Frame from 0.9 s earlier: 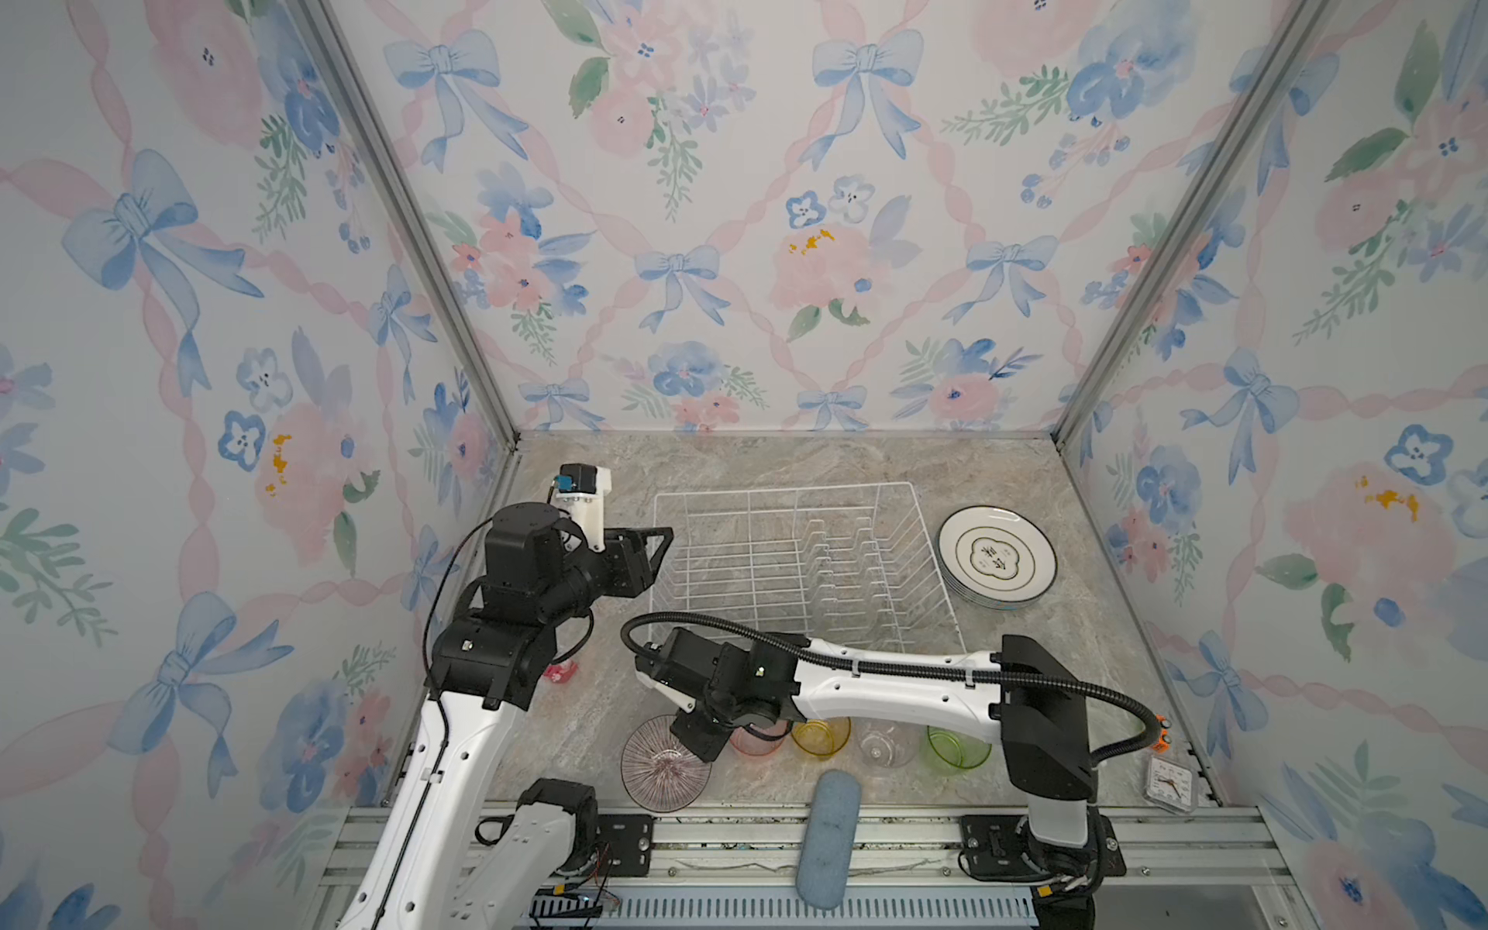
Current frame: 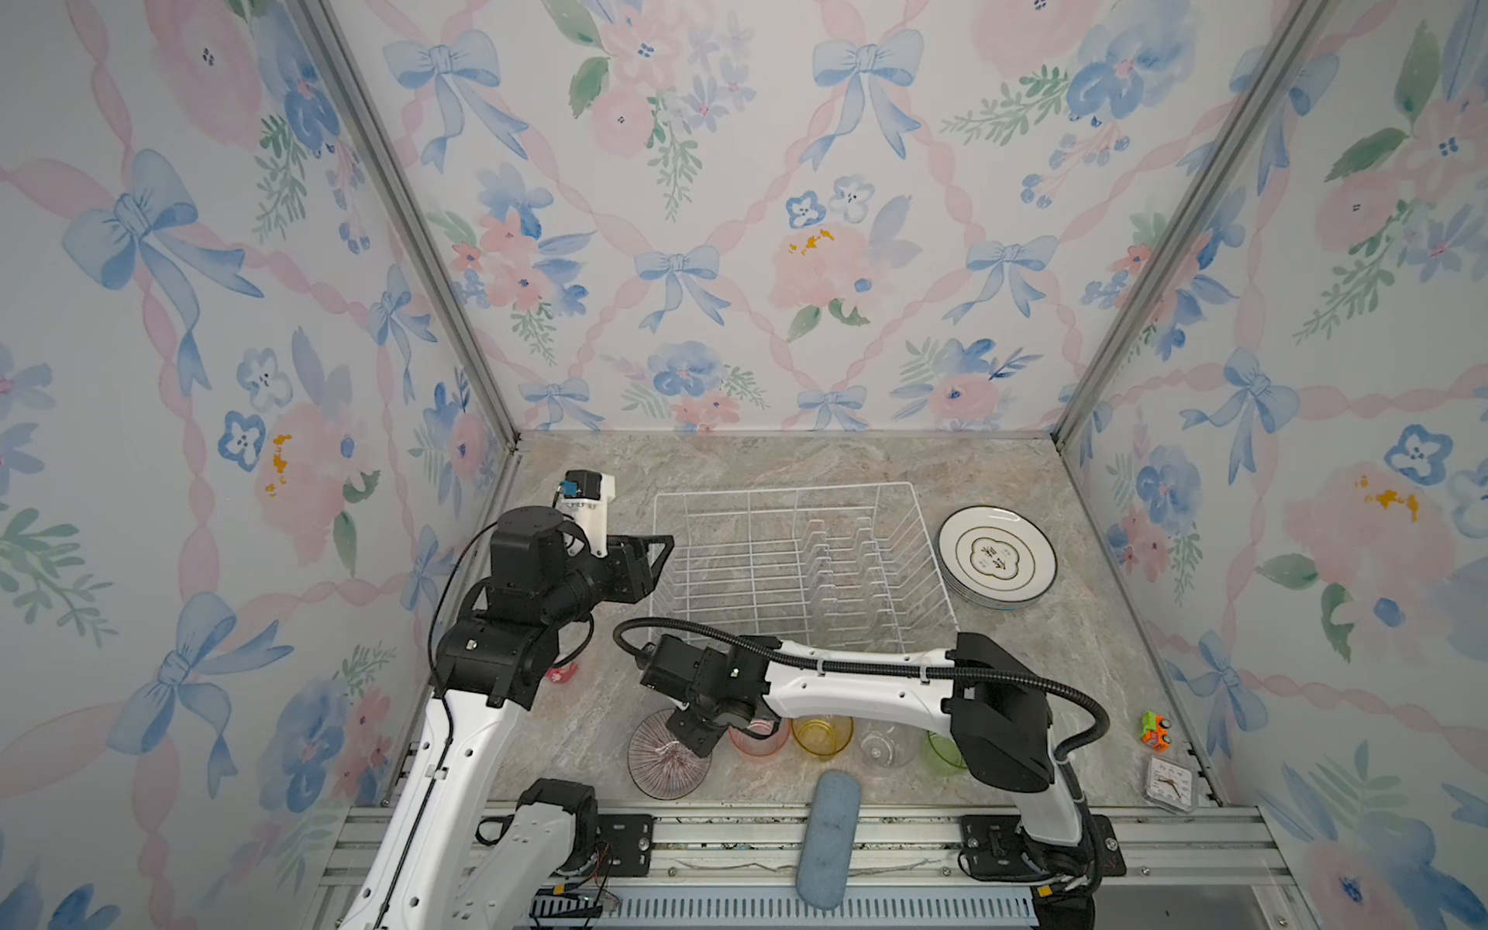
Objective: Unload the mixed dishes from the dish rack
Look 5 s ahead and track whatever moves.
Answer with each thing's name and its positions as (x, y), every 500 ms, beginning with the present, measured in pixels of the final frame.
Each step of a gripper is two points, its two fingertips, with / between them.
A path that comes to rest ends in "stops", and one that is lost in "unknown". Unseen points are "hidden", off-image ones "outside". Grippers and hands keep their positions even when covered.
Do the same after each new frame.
robot's left gripper: (636, 541)/(669, 542) (636, 542)/(669, 543) (635, 545)/(669, 546) (618, 558)/(659, 558) (601, 587)/(649, 583) (578, 582)/(635, 581) (573, 571)/(631, 569) stops
robot's right gripper: (691, 721)/(693, 718) (686, 721)/(696, 709) (680, 714)/(699, 691) (762, 663)/(791, 634) (958, 594)/(1003, 587) (950, 593)/(998, 586) (998, 582)/(1048, 588) (997, 590)/(1048, 603) (973, 572)/(1024, 580) (965, 555)/(1021, 560) (965, 555)/(1021, 561)

